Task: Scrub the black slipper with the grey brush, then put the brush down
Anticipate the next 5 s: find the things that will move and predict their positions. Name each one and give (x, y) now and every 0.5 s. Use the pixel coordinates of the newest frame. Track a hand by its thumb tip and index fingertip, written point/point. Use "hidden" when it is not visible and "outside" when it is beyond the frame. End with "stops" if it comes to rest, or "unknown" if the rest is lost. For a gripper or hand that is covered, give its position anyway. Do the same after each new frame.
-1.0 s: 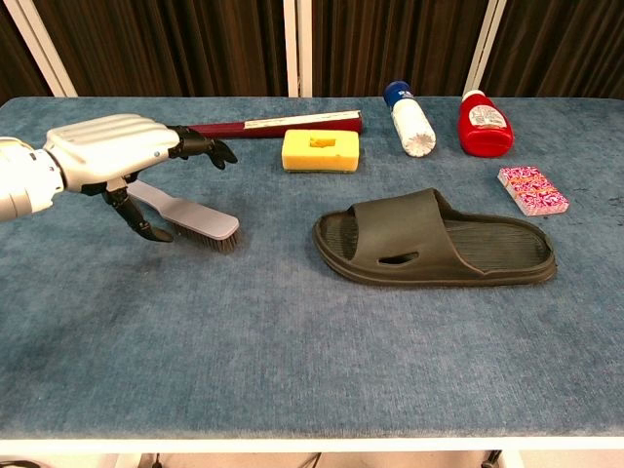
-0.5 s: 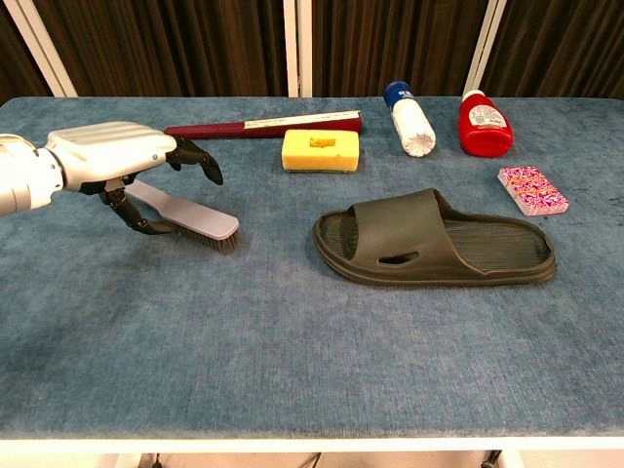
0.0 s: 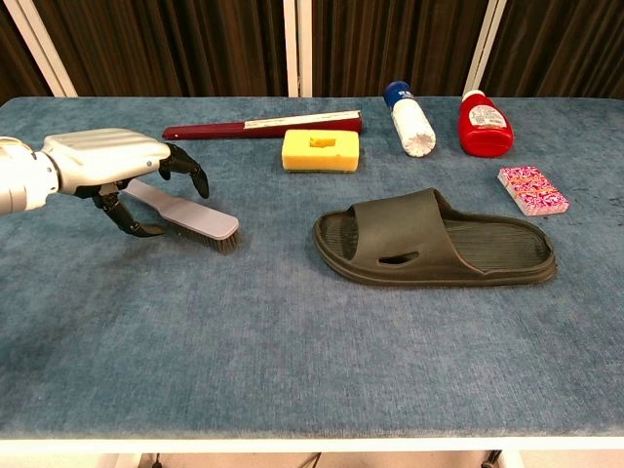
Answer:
grey brush: (174, 209) (174, 209) (169, 210) (176, 180) (164, 135) (149, 110) (142, 89) (173, 129) (245, 128) (307, 165) (344, 194)
left robot hand: (164, 231)/(207, 197) (165, 231)/(199, 204) (169, 226)/(193, 203) (184, 200)/(203, 171) (188, 163)/(201, 115) (182, 162)/(193, 81) (160, 115)/(146, 74) (175, 158)/(179, 117) (244, 156)/(245, 118) (296, 189)/(301, 149) (329, 213)/(337, 178)
right robot hand: outside outside outside outside outside outside outside outside (603, 201)/(527, 182) (560, 241)/(494, 249) (562, 256)/(502, 265)

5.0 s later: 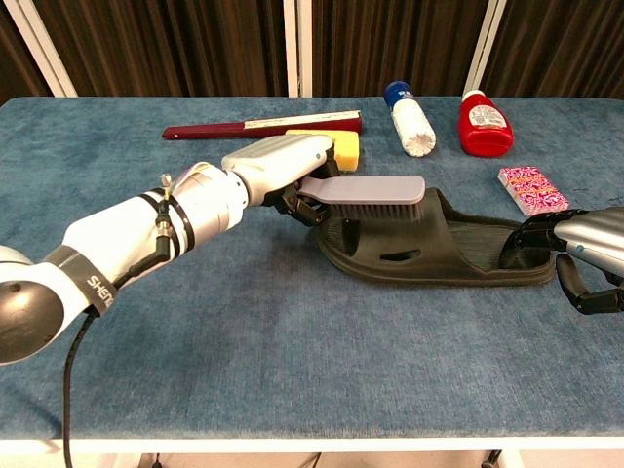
grey brush: (344, 194) (343, 195) (311, 174) (351, 174) (356, 189) (327, 179) (261, 155) (184, 172) (158, 197) (172, 210) (174, 210)
left robot hand: (329, 213)/(337, 178) (331, 212)/(338, 180) (305, 191)/(307, 161) (337, 194)/(342, 161) (341, 206)/(348, 173) (318, 198)/(322, 165) (255, 175)/(258, 143) (178, 191)/(184, 157) (154, 216)/(159, 183) (173, 236)/(166, 200) (159, 226)/(185, 145)
right robot hand: (562, 256)/(502, 265) (564, 256)/(504, 265) (564, 256)/(503, 265) (562, 258)/(502, 266) (564, 260)/(504, 266) (565, 258)/(504, 265) (570, 241)/(506, 241) (576, 210)/(504, 181) outside outside outside

